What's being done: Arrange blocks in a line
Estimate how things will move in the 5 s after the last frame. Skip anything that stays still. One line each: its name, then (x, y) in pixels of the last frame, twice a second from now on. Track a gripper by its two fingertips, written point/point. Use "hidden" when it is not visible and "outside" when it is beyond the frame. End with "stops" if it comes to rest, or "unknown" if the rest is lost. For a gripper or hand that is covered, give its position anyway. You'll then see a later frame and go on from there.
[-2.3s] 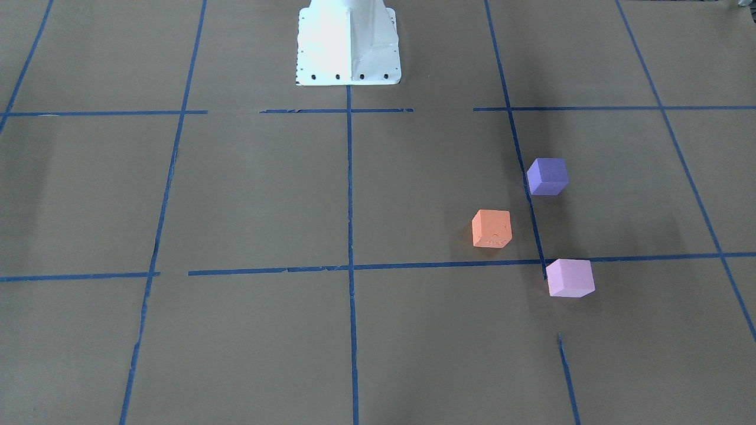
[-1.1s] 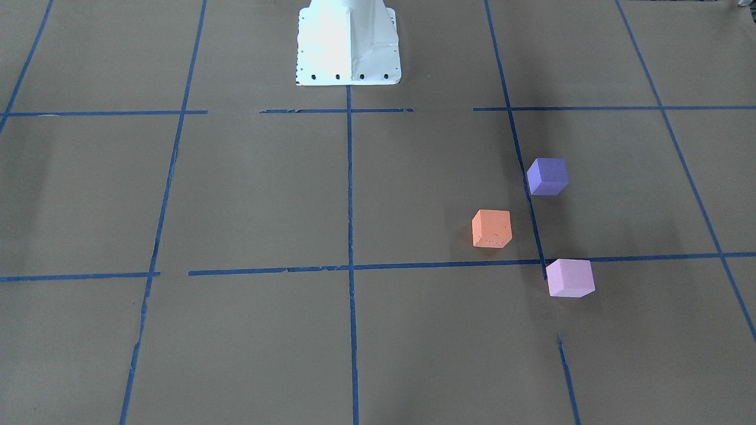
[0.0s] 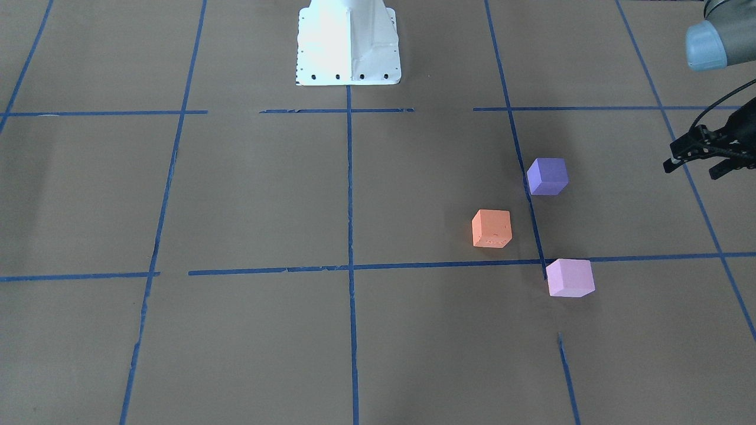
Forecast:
orange block: (491, 228) (491, 228) (491, 228) (491, 228) (491, 228) (491, 228) (491, 228) (503, 224) (525, 218) (547, 212) (557, 211)
robot's left gripper: (711, 175)/(668, 169) (631, 196)/(589, 191) (580, 215)/(537, 211) (537, 221)/(495, 217) (521, 225)/(480, 223) (513, 224)/(473, 223) (510, 224)/(471, 223) (505, 226)/(469, 224) (510, 228)/(484, 227) (552, 211)/(526, 211) (577, 199)/(552, 200)

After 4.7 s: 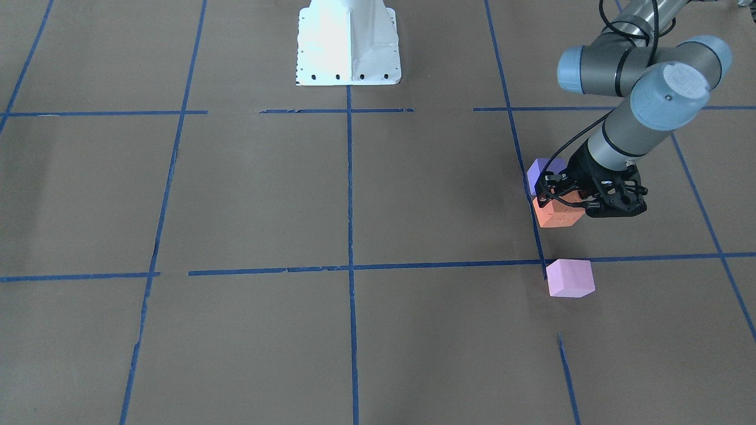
robot's left gripper: (566, 203)/(540, 204) (579, 201)/(554, 201) (577, 210)/(553, 210) (568, 215)/(544, 214) (566, 215)/(542, 215) (565, 216)/(541, 215) (567, 216)/(539, 216) (574, 215)/(536, 214) (581, 216)/(542, 215) (594, 215)/(554, 216) (640, 205)/(599, 208)

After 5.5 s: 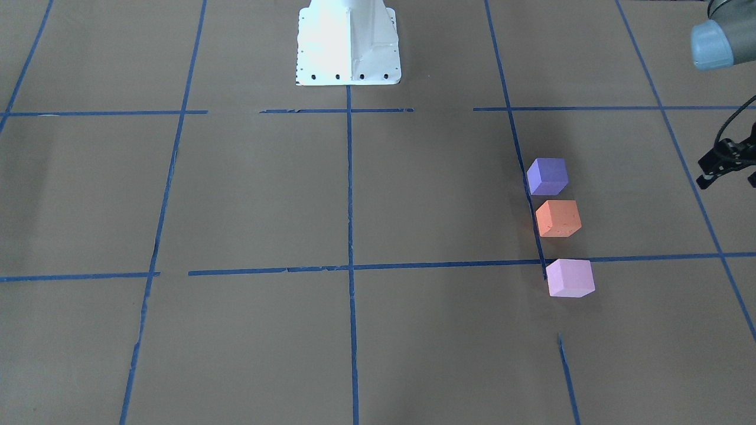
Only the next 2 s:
robot's left gripper: (749, 184)/(701, 186) outside outside outside outside

